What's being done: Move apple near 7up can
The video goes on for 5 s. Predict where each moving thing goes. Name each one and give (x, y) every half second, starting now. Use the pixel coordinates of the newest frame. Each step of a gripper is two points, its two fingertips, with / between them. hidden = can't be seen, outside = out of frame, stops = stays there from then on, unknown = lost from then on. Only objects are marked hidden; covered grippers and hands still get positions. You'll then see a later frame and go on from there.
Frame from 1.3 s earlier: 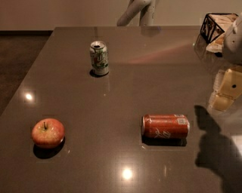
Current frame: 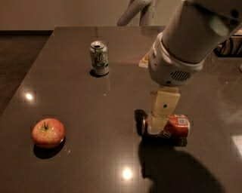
red apple: (48, 133) (48, 133) (48, 133) (48, 133) (48, 133) (48, 133) (51, 129) (57, 119) (78, 97) (96, 80) (104, 75)
robot gripper: (153, 133)/(140, 65) (122, 144)/(114, 74) (95, 154)/(93, 83) (74, 164)/(76, 91) (59, 172)/(64, 99) (49, 170)/(55, 105) (49, 155)/(54, 113) (56, 135)/(59, 113) (74, 112)/(78, 92) (91, 93)/(96, 75) (98, 87)/(103, 70)

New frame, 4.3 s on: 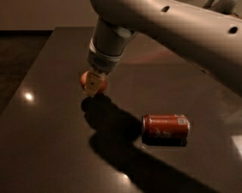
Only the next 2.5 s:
red apple: (94, 82) (101, 77) (109, 72) (110, 74) (111, 74) (112, 73)
robot gripper: (88, 95)/(93, 77) (96, 89)/(101, 72) (103, 83)/(108, 67) (104, 84)/(109, 69) (101, 87)/(109, 65) (98, 90)/(109, 60)

